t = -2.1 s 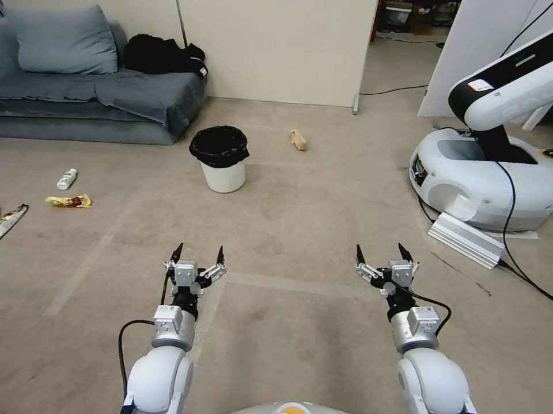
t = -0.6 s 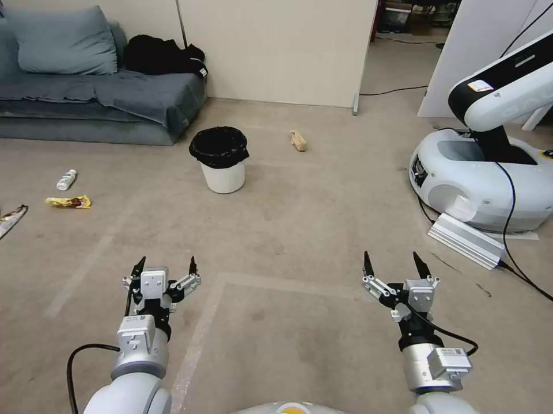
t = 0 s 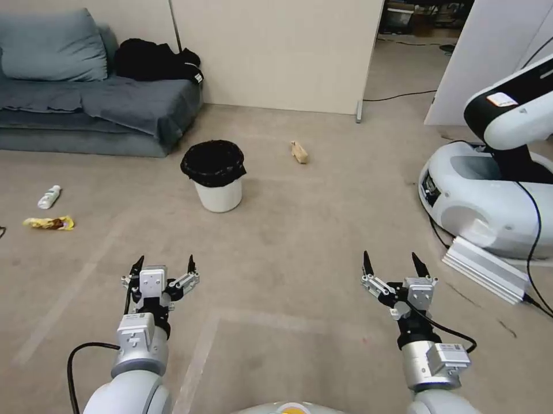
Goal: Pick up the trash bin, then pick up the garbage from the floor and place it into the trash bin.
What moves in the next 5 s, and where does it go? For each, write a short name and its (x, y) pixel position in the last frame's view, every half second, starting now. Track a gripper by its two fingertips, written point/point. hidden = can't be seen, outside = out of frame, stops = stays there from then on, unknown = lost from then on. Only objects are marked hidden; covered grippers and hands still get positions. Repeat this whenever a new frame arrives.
white trash bin with black liner: (214, 175) (207, 200) (198, 227) (188, 263) (183, 290) (182, 293) (181, 294) (178, 295) (177, 296) (182, 298) (195, 299)
crumpled brown paper bag: (299, 152) (300, 169) (302, 186) (305, 208) (307, 224) stops
yellow snack wrapper: (49, 223) (24, 256) (3, 291) (1, 317) hidden hidden hidden hidden hidden hidden hidden
robot's left gripper: (143, 259)/(191, 256) (144, 260)/(191, 258) (140, 259)/(188, 257) (134, 256)/(184, 253) (132, 255)/(182, 252) (102, 269)/(150, 257) (99, 296)/(144, 280) (105, 310)/(147, 293) (127, 313)/(152, 301) (139, 314)/(149, 309) (148, 310)/(150, 310)
robot's right gripper: (412, 255)/(366, 254) (410, 256)/(364, 255) (408, 256)/(362, 257) (406, 256)/(361, 256) (405, 254)/(359, 255) (403, 254)/(358, 257) (399, 258)/(355, 261) (399, 261)/(355, 265) (397, 263)/(353, 266) (402, 259)/(356, 263) (401, 254)/(356, 260)

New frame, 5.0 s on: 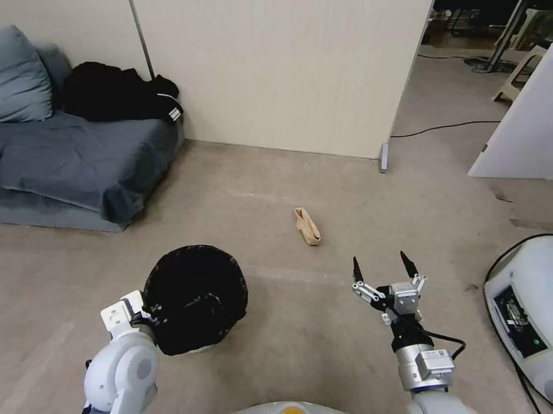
white trash bin with black liner: (195, 299) (199, 285) (202, 291) (205, 297) (205, 300) (202, 301) (201, 302) (201, 304) (196, 308) (193, 317) (192, 320)
crumpled brown paper bag: (308, 226) (307, 226) (307, 229) (307, 233) (308, 241) (310, 253) (311, 268) (312, 283) stops
robot's left gripper: (148, 310)/(150, 310) (152, 290)/(152, 290) (153, 303)/(153, 302) (157, 297)/(157, 297) (154, 296)/(155, 296) (152, 299)/(152, 299) (150, 300)/(150, 300) (149, 300)/(150, 300) (144, 308)/(144, 308) (141, 315)/(141, 315) (139, 320)/(140, 320)
robot's right gripper: (401, 254)/(356, 260) (400, 245)/(354, 253) (393, 245)/(347, 253) (388, 248)/(343, 256) (383, 250)/(340, 258) (378, 249)/(336, 257) (375, 249)/(333, 258) (364, 242)/(325, 254) (334, 248)/(303, 258) (317, 273)/(292, 283) (321, 281)/(301, 289)

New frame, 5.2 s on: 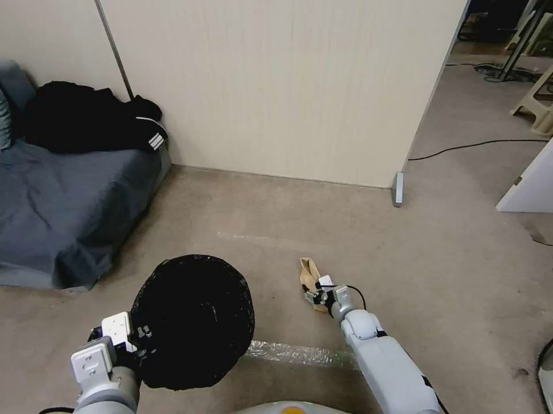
white trash bin with black liner: (192, 322) (193, 319) (194, 316) (199, 314) (200, 312) (200, 312) (198, 309) (196, 305) (197, 302) (199, 299) (197, 304)
crumpled brown paper bag: (314, 284) (314, 284) (308, 267) (226, 234) (190, 291) (205, 301) (212, 309) (211, 308) (212, 305) (213, 303) (207, 306)
robot's left gripper: (140, 320)/(140, 320) (141, 317)/(141, 317) (142, 312)/(142, 312) (147, 310)/(148, 310) (150, 308)/(150, 308) (149, 307)/(150, 307) (148, 305)/(148, 304) (145, 297)/(145, 297) (150, 289)/(150, 289) (149, 289)/(150, 289) (146, 295)/(146, 295)
robot's right gripper: (320, 280)/(304, 286) (311, 279)/(309, 280) (302, 259)/(302, 259) (224, 234)/(224, 234) (188, 288)/(188, 289) (199, 292)/(192, 304) (211, 285)/(190, 321) (277, 226)/(240, 264) (354, 240)/(310, 249) (351, 245)/(308, 252) (344, 245)/(302, 254)

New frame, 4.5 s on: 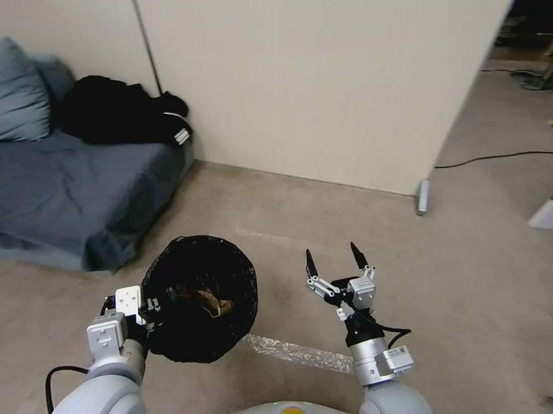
crumpled brown paper bag: (213, 303) (207, 306) (206, 313) (208, 311) (208, 310) (208, 309) stops
yellow snack wrapper: hidden (1, 351) (53, 291) (124, 244) (183, 223) (239, 208) (285, 203) (294, 205) (294, 222) (296, 261) (300, 326)
robot's left gripper: (149, 289)/(150, 289) (146, 295)/(146, 295) (141, 300)/(142, 300) (144, 299)/(145, 299) (145, 296)/(145, 296) (144, 296)/(144, 296) (142, 294)/(142, 294) stops
robot's right gripper: (351, 245)/(308, 252) (344, 245)/(302, 254) (341, 240)/(300, 249) (334, 243)/(294, 251) (338, 240)/(298, 248) (337, 242)/(297, 251) (335, 241)/(295, 251) (337, 241)/(298, 252) (337, 239)/(299, 249) (336, 241)/(297, 250) (334, 243)/(295, 254)

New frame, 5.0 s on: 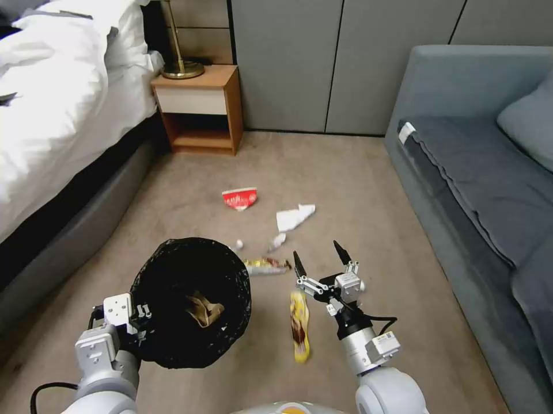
yellow snack wrapper: (300, 326) (302, 359) (302, 356) (302, 355) (302, 355) (302, 355) (302, 355) (305, 351) (306, 335) (293, 295) (258, 265)
robot's right gripper: (334, 243)/(295, 254) (329, 246)/(290, 259) (327, 250)/(289, 263) (336, 270)/(301, 279) (341, 316)/(310, 325) (328, 331)/(300, 341) (314, 332)/(288, 340) (308, 329)/(299, 332) (302, 329)/(302, 329) (296, 246)/(296, 246) (247, 234)/(247, 235)

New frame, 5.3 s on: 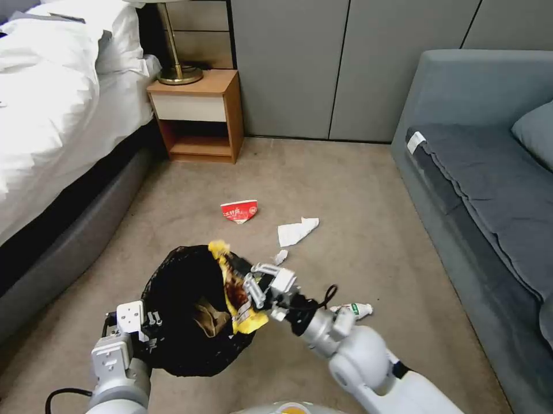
yellow snack wrapper: (236, 288) (206, 292) (205, 294) (208, 292) (204, 292) (201, 292) (198, 292) (198, 297) (198, 300) stops
robot's right gripper: (224, 260)/(224, 260) (193, 269)/(193, 269) (205, 267)/(193, 280) (227, 259)/(198, 291) (245, 254)/(214, 291) (344, 218)/(300, 235) (369, 263)/(328, 265) (350, 285)/(319, 266) (343, 313)/(316, 290) (362, 314)/(335, 291) (365, 311)/(339, 290)

